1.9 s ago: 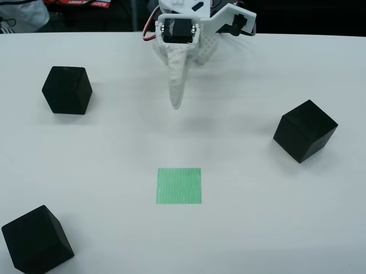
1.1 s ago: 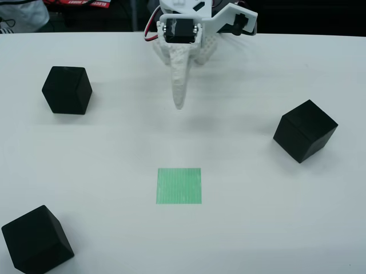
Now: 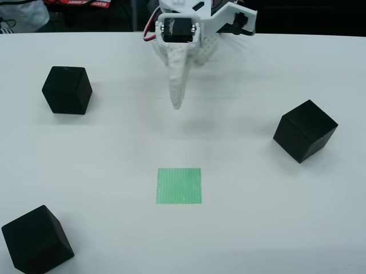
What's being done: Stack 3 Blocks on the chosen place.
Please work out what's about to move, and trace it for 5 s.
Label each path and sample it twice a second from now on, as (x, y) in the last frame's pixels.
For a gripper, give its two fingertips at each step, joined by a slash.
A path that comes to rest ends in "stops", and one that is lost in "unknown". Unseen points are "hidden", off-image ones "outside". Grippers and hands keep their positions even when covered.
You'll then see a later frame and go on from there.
black cube: (38, 240) (38, 240) (38, 240) (38, 240) (38, 240) (38, 240) (38, 241) (38, 244) (37, 253) (42, 262) (44, 267)
white robot gripper: (178, 106)/(176, 108) (138, 71)/(135, 65) (56, 61)/(55, 57) (36, 95)/(51, 108) (25, 136)/(41, 160) (11, 176)/(23, 208) (21, 204)/(37, 239) (28, 222)/(46, 258) (24, 230)/(38, 263) (36, 233)/(58, 268) (39, 240)/(65, 271)

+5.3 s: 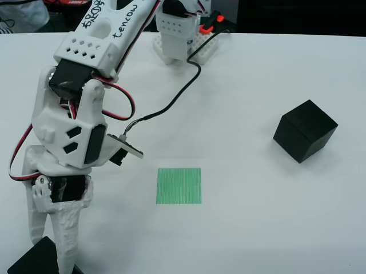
black cube: (45, 268) (42, 270) (37, 272) (33, 273) (33, 273) (33, 273) (33, 273) (31, 271) (21, 270) (14, 270) (14, 270)
white robot gripper: (37, 245)/(65, 273) (46, 245)/(77, 273) (44, 243)/(69, 271) (40, 238)/(60, 266) (26, 225)/(44, 259) (7, 237)/(15, 269) (29, 256)/(48, 273) (33, 253)/(51, 273) (36, 244)/(51, 273) (30, 229)/(40, 266) (8, 212)/(8, 247)

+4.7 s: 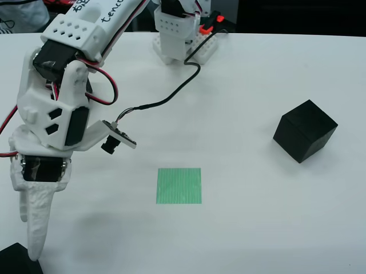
black cube: (14, 270) (14, 270) (15, 268) (22, 262) (22, 262) (22, 261) (22, 258) (20, 257) (15, 258) (22, 251) (85, 232)
white robot gripper: (25, 221)/(34, 260) (5, 211)/(0, 246) (22, 213)/(5, 252) (35, 184)/(19, 223) (23, 165)/(7, 203) (29, 214)/(29, 255) (30, 224)/(31, 267) (30, 231)/(32, 273) (19, 232)/(21, 273) (23, 225)/(28, 265) (75, 205)/(96, 241)

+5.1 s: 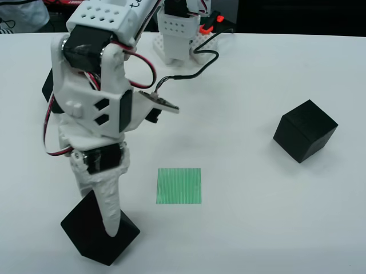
black cube: (100, 227) (178, 179) (168, 158) (155, 181) (174, 184) (178, 179) (181, 175) stops
white robot gripper: (88, 201)/(112, 236) (157, 159)/(203, 180) (146, 143)/(195, 155) (133, 167)/(182, 176) (153, 170)/(203, 175) (157, 165)/(206, 169) (160, 160)/(209, 164) (161, 151)/(212, 155) (164, 133)/(220, 134) (188, 122)/(245, 120) (216, 114)/(273, 107)

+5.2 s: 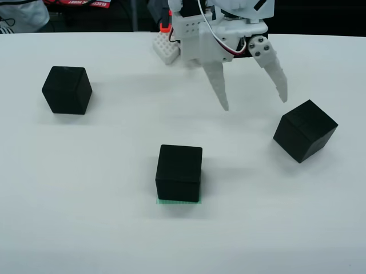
black cube: (305, 131) (305, 131) (305, 131) (305, 131) (306, 132) (307, 133) (308, 135) (316, 139) (302, 135) (272, 122) (233, 106)
white robot gripper: (227, 111)/(285, 102) (247, 111)/(306, 104) (283, 112)/(341, 113) (294, 104)/(346, 119) (293, 110)/(346, 128) (291, 116)/(346, 136) (290, 126)/(343, 151) (296, 129)/(344, 154) (281, 121)/(327, 144) (248, 107)/(298, 128) (208, 89)/(262, 109)

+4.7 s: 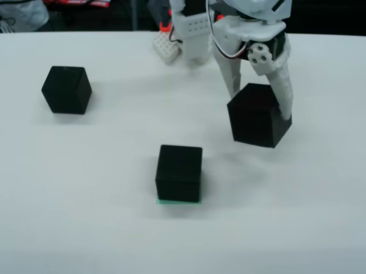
black cube: (260, 115) (216, 99) (176, 98) (173, 115) (171, 131) (169, 141) (169, 142) (170, 138) (172, 136) stops
white robot gripper: (235, 99)/(287, 119) (189, 82)/(245, 102) (149, 82)/(206, 99) (146, 100)/(204, 116) (143, 118)/(202, 133) (142, 129)/(201, 142) (142, 130)/(201, 144) (145, 133)/(202, 145) (147, 134)/(208, 145) (143, 129)/(212, 136) (122, 97)/(186, 106)

